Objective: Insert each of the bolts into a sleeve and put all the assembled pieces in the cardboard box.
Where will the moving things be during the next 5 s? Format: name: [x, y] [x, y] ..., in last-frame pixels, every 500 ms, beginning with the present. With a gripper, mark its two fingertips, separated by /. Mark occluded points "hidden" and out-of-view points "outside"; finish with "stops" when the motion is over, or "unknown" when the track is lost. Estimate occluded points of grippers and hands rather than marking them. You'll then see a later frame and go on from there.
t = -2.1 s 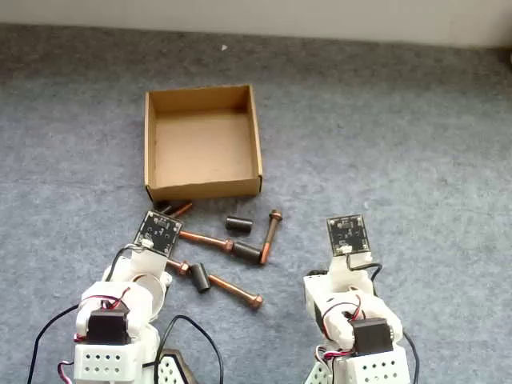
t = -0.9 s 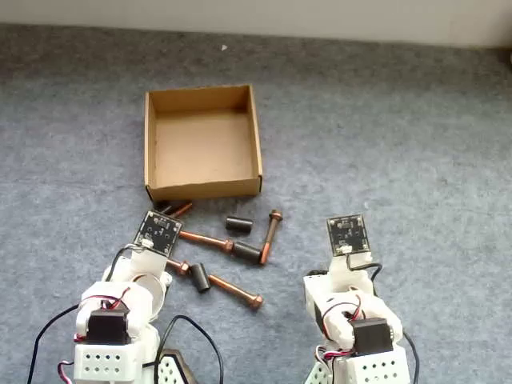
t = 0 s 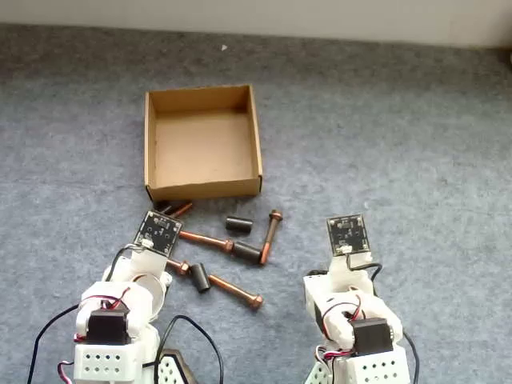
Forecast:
black sleeve: [238, 224] [238, 224] [238, 224] [238, 224] [238, 224] hidden hidden hidden hidden hidden [323, 224]
right gripper: [318, 271]/[325, 270] [325, 260]/[331, 258] [331, 248]/[338, 246] [324, 236]/[332, 231] [262, 220]/[276, 206] [235, 230]/[250, 213] [236, 231]/[245, 215] [237, 229]/[244, 215] [256, 220]/[267, 209] [298, 216]/[313, 211] [315, 225]/[331, 222]

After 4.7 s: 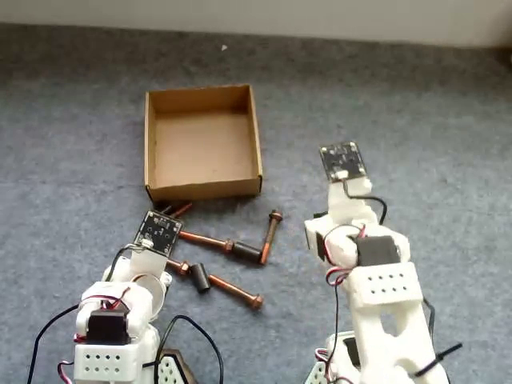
black sleeve: [322, 219] [324, 226] [325, 224] [331, 221] stops
left gripper: [141, 270]/[147, 273] [141, 270]/[147, 273] [144, 270]/[150, 272] [143, 243]/[150, 245] [146, 224]/[153, 228] [164, 224]/[169, 231] [189, 229]/[191, 242] [201, 231]/[201, 247] [214, 232]/[211, 252] [210, 225]/[210, 241] [203, 216]/[207, 227]
right gripper: [314, 221]/[330, 218] [315, 227]/[332, 225] [315, 224]/[334, 223] [321, 220]/[340, 221] [325, 218]/[344, 219] stops

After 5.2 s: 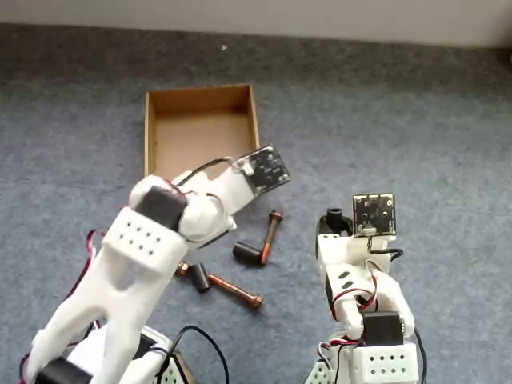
black sleeve: [334, 219] [334, 219] [316, 222] [306, 224] [260, 209] [245, 207] [236, 208] [228, 209] stops
copper bolt: hidden hidden [201, 212] [194, 209] [189, 186] [190, 184] [193, 187] [196, 190] [204, 191] [208, 190] [216, 191]
left gripper: [200, 213]/[206, 221] [196, 213]/[206, 220] [195, 206]/[210, 212] [186, 200]/[205, 205] [180, 176]/[203, 178] [181, 173]/[206, 175] [184, 176]/[210, 178] [187, 178]/[214, 180] [194, 181]/[221, 184] [197, 179]/[224, 183] [205, 180]/[230, 185]
right gripper: [325, 218]/[344, 219] [325, 218]/[344, 219] [306, 222]/[325, 219] [295, 223]/[314, 222] [249, 209]/[269, 201] [233, 209]/[254, 197] [224, 211]/[246, 197] [216, 214]/[238, 198] stops

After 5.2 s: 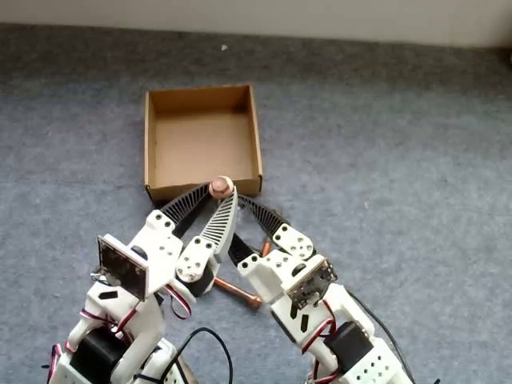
cardboard box: [203, 142] [203, 142] [203, 142] [203, 142] [203, 142] [203, 142] [203, 142] [204, 142] [206, 142] [212, 143] [214, 146]
black sleeve: [229, 210] [231, 210] [239, 210] [249, 217] [260, 223] [250, 198] [235, 164] [232, 153] [235, 158] hidden hidden
copper bolt: [222, 192] [233, 198] [244, 206] [252, 212] [261, 219] [250, 192] [235, 158] [232, 148] [235, 154] [238, 157] [244, 158]
left gripper: [210, 182]/[234, 187] [223, 189]/[245, 196] [222, 190]/[255, 213] [182, 206]/[208, 220] [142, 222]/[161, 228] [128, 225]/[146, 229] [120, 226]/[138, 228] stops
right gripper: [218, 214]/[237, 194] [222, 210]/[242, 194] [227, 204]/[245, 190] [237, 213]/[256, 199] [248, 221]/[268, 209] [238, 195]/[259, 185] [223, 159]/[244, 154] [221, 150]/[241, 147] [227, 160]/[247, 154] [231, 157]/[256, 150] [241, 163]/[266, 156]

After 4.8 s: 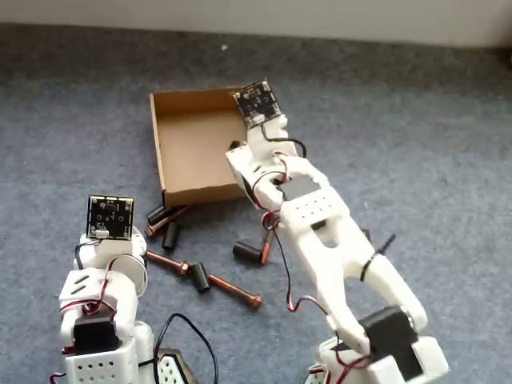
black sleeve: [246, 252] [246, 252] hidden hidden hidden hidden hidden hidden hidden [350, 198] [350, 198]
left gripper: [117, 226]/[134, 228] [117, 226]/[134, 228] [117, 226]/[134, 228] [117, 226]/[134, 228] [117, 226]/[134, 228] [117, 226]/[134, 228] [117, 226]/[134, 228] [116, 224]/[134, 227] [114, 219]/[134, 223] [116, 214]/[138, 221] [135, 213]/[156, 223]
right gripper: [234, 145]/[259, 140] [252, 190]/[275, 180] [240, 244]/[259, 225] [239, 258]/[255, 239] [245, 257]/[256, 241] [258, 245]/[270, 232] [271, 232]/[285, 222] [290, 219]/[305, 213] [318, 208]/[335, 206] [340, 198]/[358, 200] [340, 198]/[358, 200]

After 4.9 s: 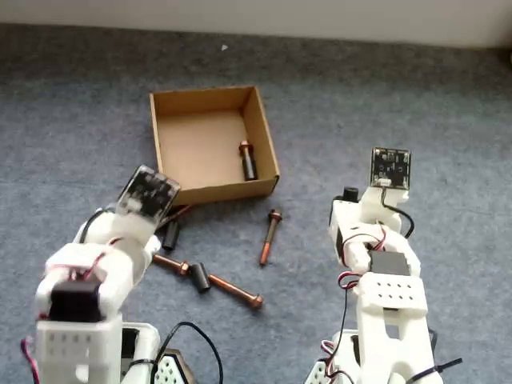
black sleeve: [250, 168] [250, 168] [238, 166] [234, 166] [241, 166] stops
copper bolt: [248, 160] [248, 160] [238, 157] [234, 157] [242, 158] stops
left gripper: [130, 213]/[151, 222] [155, 214]/[173, 226] [155, 198]/[172, 210] [147, 207]/[162, 222] [161, 233]/[166, 258] [167, 241]/[170, 266] [169, 249]/[171, 270] [170, 257]/[169, 269] [170, 252]/[171, 262] [171, 244]/[173, 254] [166, 212]/[174, 220]

